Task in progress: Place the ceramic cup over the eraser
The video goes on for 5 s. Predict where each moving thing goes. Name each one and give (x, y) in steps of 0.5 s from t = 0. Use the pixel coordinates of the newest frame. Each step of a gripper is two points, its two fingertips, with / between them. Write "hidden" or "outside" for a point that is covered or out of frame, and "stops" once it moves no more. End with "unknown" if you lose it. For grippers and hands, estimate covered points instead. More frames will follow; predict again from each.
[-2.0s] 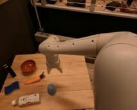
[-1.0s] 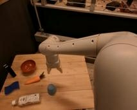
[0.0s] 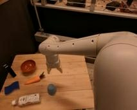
robot's right gripper: (48, 72)/(62, 71) (48, 73)/(61, 71) (47, 77)/(60, 75) (44, 86)/(58, 83) (42, 89)/(56, 85) (42, 89)/(56, 85) (42, 89)/(56, 85) (41, 85)/(55, 82) (42, 84)/(55, 81) (43, 87)/(55, 85) (48, 88)/(52, 87)

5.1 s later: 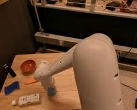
blue-gray ceramic cup: (52, 91) (47, 89) (37, 80) (28, 70) (17, 63) (7, 60) (2, 58) (0, 57) hidden hidden hidden
robot's right gripper: (50, 88)/(51, 88) (46, 85)/(47, 85) (38, 76)/(40, 75) (29, 66)/(30, 66) (18, 59)/(19, 59) (7, 56)/(8, 56) (3, 53)/(5, 53) (1, 53)/(2, 53) outside/(1, 53) (1, 55)/(2, 55) (3, 57)/(4, 56)

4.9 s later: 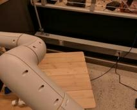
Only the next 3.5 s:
robot's right gripper: (2, 56)/(3, 56) (3, 58)/(4, 58) (4, 59)/(5, 59) (4, 61)/(7, 60) outside/(12, 60) outside/(14, 59) outside/(15, 59) outside/(15, 57)

